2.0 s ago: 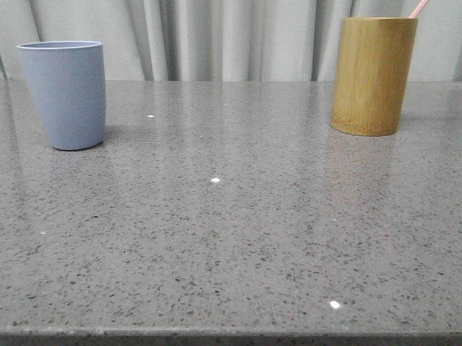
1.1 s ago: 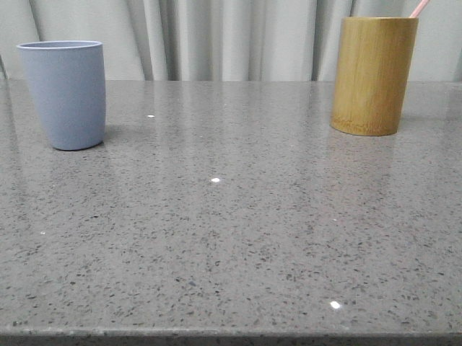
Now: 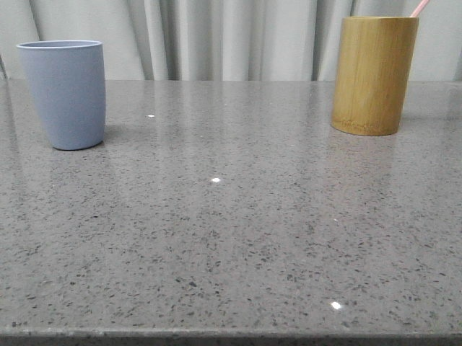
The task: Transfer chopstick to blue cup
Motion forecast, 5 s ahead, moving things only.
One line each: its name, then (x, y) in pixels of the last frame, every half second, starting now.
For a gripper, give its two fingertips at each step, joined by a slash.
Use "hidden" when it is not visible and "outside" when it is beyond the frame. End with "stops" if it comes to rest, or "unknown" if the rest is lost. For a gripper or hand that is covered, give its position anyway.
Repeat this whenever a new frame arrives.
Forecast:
blue cup: (68, 94) (68, 94) (68, 94) (68, 94) (68, 94) (72, 91) (80, 84) (129, 83) (206, 85) (239, 91) (243, 99)
black gripper: outside outside outside outside (0, 20)/(44, 17) (10, 32)/(45, 28) (26, 51)/(47, 46) (82, 57)/(97, 51) (164, 52)/(179, 48) (199, 55)/(215, 52) (202, 62)/(225, 59)

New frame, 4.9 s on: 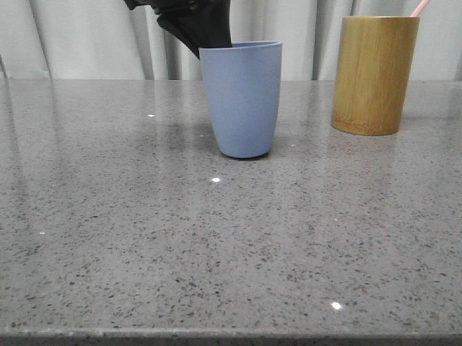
black gripper: (203, 62)/(219, 59) (200, 60)/(246, 58) (185, 12)/(232, 7) outside outside outside outside outside outside outside outside

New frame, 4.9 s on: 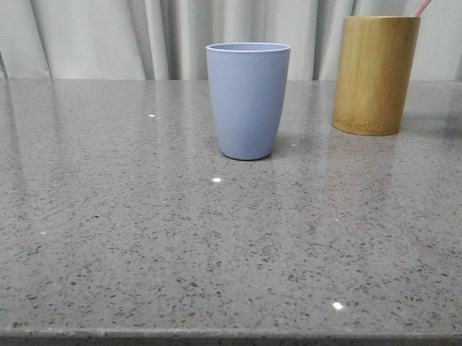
pink chopstick: (406, 30) (406, 30) (406, 29) (411, 24) (401, 12) (365, 9) (320, 13) (276, 18) (263, 29) (259, 37) (248, 40)

